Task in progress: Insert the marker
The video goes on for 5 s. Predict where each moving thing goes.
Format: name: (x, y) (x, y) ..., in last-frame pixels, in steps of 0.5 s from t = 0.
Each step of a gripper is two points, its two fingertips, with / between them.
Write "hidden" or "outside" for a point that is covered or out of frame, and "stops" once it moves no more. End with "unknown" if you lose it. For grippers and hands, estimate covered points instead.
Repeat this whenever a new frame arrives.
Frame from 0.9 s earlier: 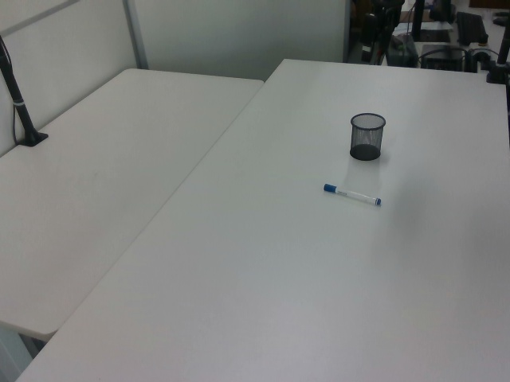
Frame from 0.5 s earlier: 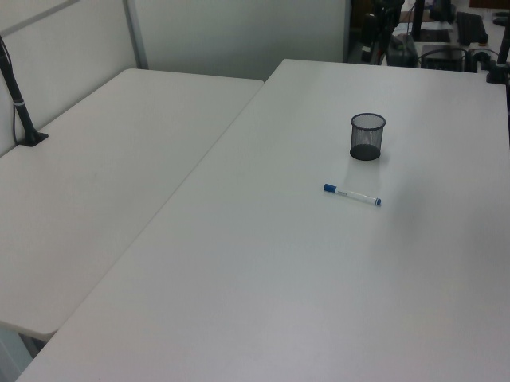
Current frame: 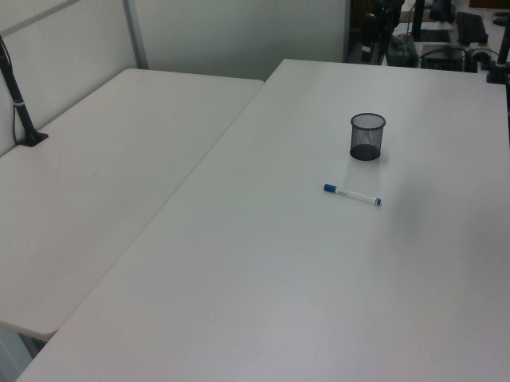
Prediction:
blue-capped white marker: (352, 195) (352, 195) (352, 195) (352, 195) (352, 195) (352, 195) (347, 184) (345, 123) (363, 92) (367, 90) (360, 104)
gripper: (382, 49)/(366, 61) (379, 56)/(372, 71) (366, 103)/(357, 121) (354, 148)/(341, 166) (345, 172)/(331, 189) (338, 185)/(328, 197) (327, 181)/(324, 184) (326, 111)/(322, 113) (348, 69)/(345, 71) (354, 74)/(351, 77) (347, 89)/(344, 92)

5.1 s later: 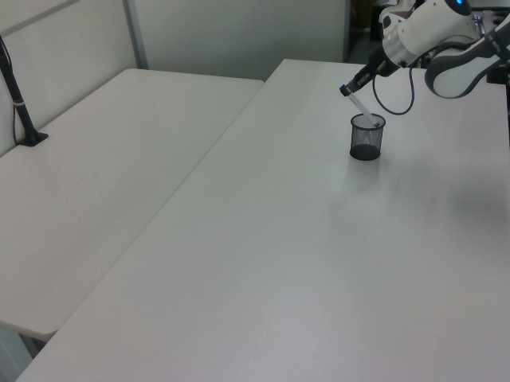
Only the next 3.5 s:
blue-capped white marker: (359, 106) (358, 115) (363, 130) stops
gripper: (346, 91)/(343, 94) (345, 95)/(342, 98) (348, 89)/(341, 95) (350, 71)/(334, 82) (352, 50)/(331, 61) (374, 47)/(347, 58) (399, 50)/(373, 61) (394, 44)/(377, 54)

